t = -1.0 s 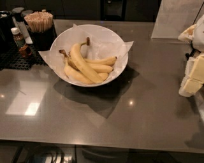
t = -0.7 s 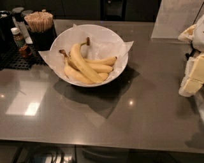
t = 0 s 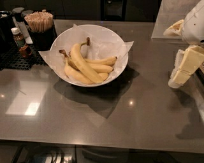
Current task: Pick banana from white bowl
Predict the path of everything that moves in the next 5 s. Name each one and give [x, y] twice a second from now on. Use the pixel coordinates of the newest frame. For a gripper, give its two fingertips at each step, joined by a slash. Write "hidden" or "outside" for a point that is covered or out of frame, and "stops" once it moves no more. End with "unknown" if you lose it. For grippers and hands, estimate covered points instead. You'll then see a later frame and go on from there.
robot gripper: [173, 85]/[165, 34] [158, 79]/[146, 29] [143, 72]/[128, 25] [125, 70]/[113, 30] [113, 67]/[107, 34] [106, 66]/[104, 36] [102, 68]/[103, 35] [86, 65]/[93, 30] [83, 64]/[92, 28] [83, 63]/[92, 31] [82, 62]/[91, 34]

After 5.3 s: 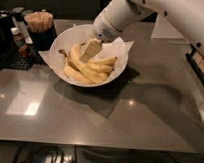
yellow banana: [83, 63] [83, 63] [83, 63] [83, 63] [83, 63] [83, 63] [83, 63] [84, 62] [86, 55] [89, 45] [95, 48]
robot gripper: [82, 61]/[91, 36] [79, 66]/[90, 41] [76, 70]/[89, 46] [77, 70]/[89, 46] [76, 72]/[88, 50] [75, 74]/[88, 54] [76, 73]/[88, 58] [78, 71]/[88, 59] [80, 64]/[90, 49] [84, 58]/[93, 41] [94, 66]/[100, 44]

